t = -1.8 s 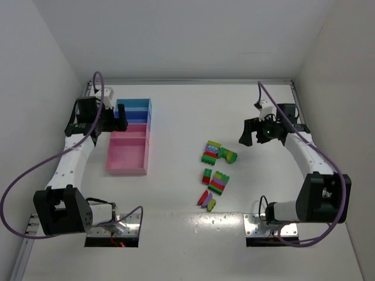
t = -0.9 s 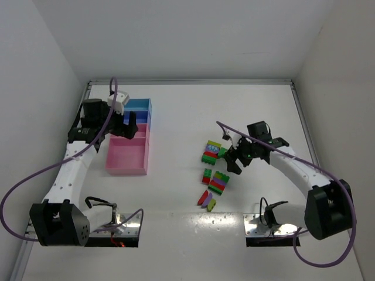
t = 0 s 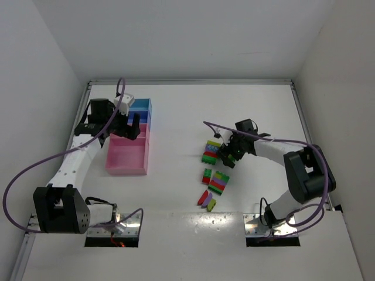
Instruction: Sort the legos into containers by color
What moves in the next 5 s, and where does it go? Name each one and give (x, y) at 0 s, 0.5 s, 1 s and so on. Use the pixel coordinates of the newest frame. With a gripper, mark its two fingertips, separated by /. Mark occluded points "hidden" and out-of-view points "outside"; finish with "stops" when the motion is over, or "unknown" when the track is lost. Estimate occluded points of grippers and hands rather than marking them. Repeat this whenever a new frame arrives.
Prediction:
green square brick: (221, 153) (213, 148) (205, 143) (197, 138) (192, 137) (189, 139) (168, 137) (137, 155) (127, 165) (130, 162) (132, 161)
small green brick: (226, 154) (217, 149) (209, 144) (201, 139) (196, 138) (194, 140) hidden (197, 143) (191, 143) (182, 143) (174, 145)
green studded brick: (232, 159) hidden hidden hidden hidden hidden hidden hidden hidden (183, 149) (180, 150)
robot's left gripper: (123, 124)/(140, 131) (124, 125)/(142, 132) (144, 127)/(157, 134) (179, 135)/(187, 140) (187, 135)/(194, 139) (191, 135)/(194, 137) (170, 128)/(173, 129) (135, 151)/(139, 156) (124, 156)/(133, 164) (152, 133)/(157, 138) (169, 135)/(172, 137)
robot's right gripper: (224, 164)/(233, 150) (225, 157)/(229, 150) (220, 154)/(224, 146) (201, 144)/(205, 136) (195, 142)/(199, 134) (194, 144)/(198, 135) (201, 147)/(205, 139) (198, 148)/(202, 139) (196, 149)/(200, 141) (187, 148)/(189, 139) (174, 150)/(177, 141)

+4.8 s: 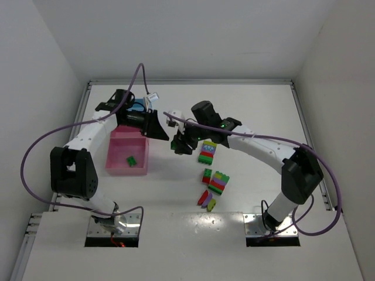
small green brick: (174, 145) hidden hidden hidden (148, 138) hidden (117, 164) stops
lime curved brick: hidden hidden hidden hidden hidden (189, 142) (192, 136) (194, 130) (195, 124) (194, 119) (193, 123)
green studded brick: (180, 150) hidden hidden hidden hidden (190, 144) (194, 138) (196, 132) (196, 126) (195, 121) (191, 125)
robot's left gripper: (166, 137)/(169, 139) (171, 135)/(175, 137) (172, 137)/(177, 138) (170, 138)/(173, 139) (145, 133)/(149, 136) (125, 155)/(130, 159) (120, 151)/(130, 160) (143, 130)/(156, 139) (175, 120)/(188, 124) (177, 114)/(191, 115) (178, 117)/(192, 118)
robot's right gripper: (175, 150)/(178, 141) (175, 148)/(178, 139) (173, 147)/(176, 137) (175, 148)/(178, 139) (191, 145)/(196, 137) (184, 140)/(191, 137) (187, 132)/(194, 133) (191, 128)/(198, 133) (194, 115)/(200, 121) (191, 115)/(198, 121) (187, 118)/(194, 125)

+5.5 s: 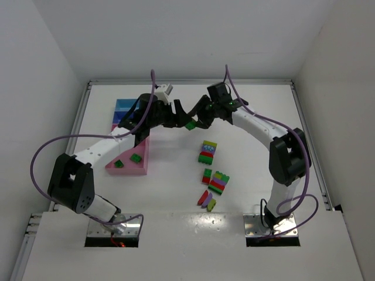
lime curved brick: (192, 123) (190, 124) (190, 125) (189, 127) (187, 134) (188, 144) (194, 150) (196, 152) (195, 151) stops
green studded brick: (190, 125) (188, 126) (189, 128) (188, 130) (185, 138) (186, 149) (191, 154) (192, 156) (191, 155) stops
robot's left gripper: (180, 118)/(192, 119) (182, 119)/(191, 120) (183, 121)/(189, 122) (181, 126)/(187, 126) (177, 137)/(182, 137) (181, 143)/(185, 144) (186, 147)/(189, 149) (189, 147)/(191, 149) (188, 146)/(191, 149) stops
robot's right gripper: (186, 118)/(193, 124) (184, 117)/(191, 124) (185, 118)/(192, 125) (185, 122)/(191, 128) (198, 116)/(198, 116) (188, 119)/(195, 123) (202, 133)/(202, 132) (199, 155)/(196, 150) (201, 153)/(197, 149) (200, 152)/(195, 147) (201, 145)/(197, 142)

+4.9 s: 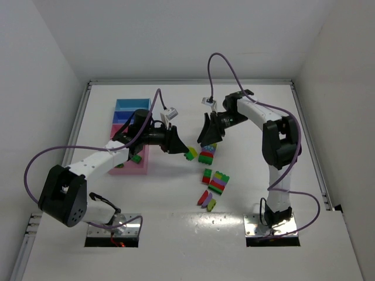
lime curved brick: (192, 152) (193, 151) (195, 151) (196, 149) (207, 131) (202, 128) (191, 115) (184, 106) (169, 100) (153, 95) (141, 94)
green studded brick: (189, 155) (189, 154) (191, 153) (191, 153) (184, 157) (152, 145) (126, 150) (132, 164) (133, 165) stops
robot's left gripper: (186, 148)/(189, 150) (186, 147)/(189, 149) (188, 145)/(191, 147) (189, 145)/(192, 147) (183, 151)/(187, 153) (146, 136)/(152, 140) (121, 142)/(128, 146) (114, 150)/(130, 159) (107, 129)/(125, 134) stops
robot's right gripper: (201, 146)/(197, 142) (198, 148)/(195, 145) (194, 152)/(192, 150) (195, 150)/(193, 149) (206, 135)/(205, 134) (201, 132)/(201, 130) (190, 117)/(192, 115) (181, 107)/(184, 105) (156, 106)/(159, 104) (151, 91)/(155, 90) (138, 97)/(142, 95)

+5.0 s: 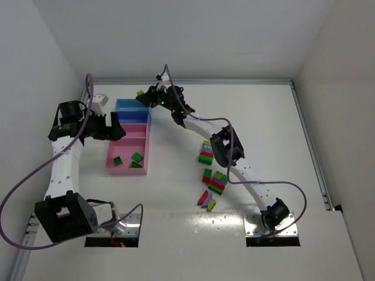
long lime brick: (210, 143) (210, 143) (210, 143) (210, 143) (210, 143) (210, 143) (210, 143) hidden hidden hidden (196, 153)
purple, red and green brick stack: (207, 155) (207, 155) (207, 155) (207, 155) (207, 155) (207, 155) (207, 155) (207, 154) (206, 154) (198, 156) (189, 159)
small red and green brick stack: (207, 176) (207, 176) (207, 176) (207, 176) (207, 176) (207, 176) (207, 176) (207, 176) (207, 176) (205, 179) (202, 182)
robot's left gripper: (108, 131)/(125, 133) (109, 131)/(126, 133) (109, 131)/(126, 134) (133, 123)/(147, 131) (175, 140)/(189, 147) (201, 145)/(219, 152) (200, 147)/(218, 153) (198, 148)/(214, 153) (200, 147)/(215, 152) (202, 152)/(213, 158) (188, 151)/(196, 161)
robot's right gripper: (138, 97)/(142, 95) (139, 95)/(143, 93) (136, 99)/(147, 93) (192, 77)/(204, 68) (236, 131)/(251, 127) (245, 128)/(260, 127) (250, 127)/(264, 128) (252, 128)/(265, 130) (251, 129)/(265, 131) (247, 129)/(259, 131) (222, 139)/(227, 142)

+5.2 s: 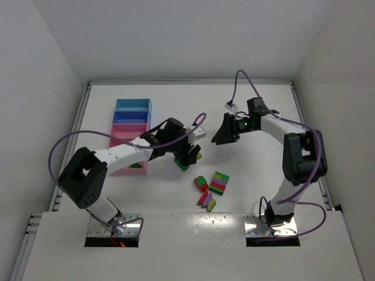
long lime brick: (196, 153) (199, 153) (202, 146) (204, 134) (194, 104) (168, 86) (147, 101) (143, 99) (141, 99) (142, 103) (142, 105)
purple, red and green brick stack: (186, 160) (188, 160) (184, 158) (175, 155) (171, 159) (180, 149) (180, 152) (179, 153) stops
robot's left gripper: (189, 151)/(196, 162) (193, 150)/(199, 161) (193, 150)/(200, 161) (179, 145)/(186, 155) (174, 150)/(182, 159) (184, 139)/(190, 149) (183, 142)/(189, 152) (182, 143)/(187, 153) (180, 143)/(186, 153) (179, 145)/(185, 155) (180, 139)/(187, 148)
robot's right gripper: (212, 141)/(216, 143) (199, 147)/(203, 150) (196, 150)/(197, 151) (201, 133)/(202, 134) (187, 105)/(189, 105) (167, 82)/(170, 82) (143, 101)/(145, 100) (141, 92)/(145, 91) (138, 95)/(142, 95) (139, 99)/(148, 97) (208, 58)/(220, 59)

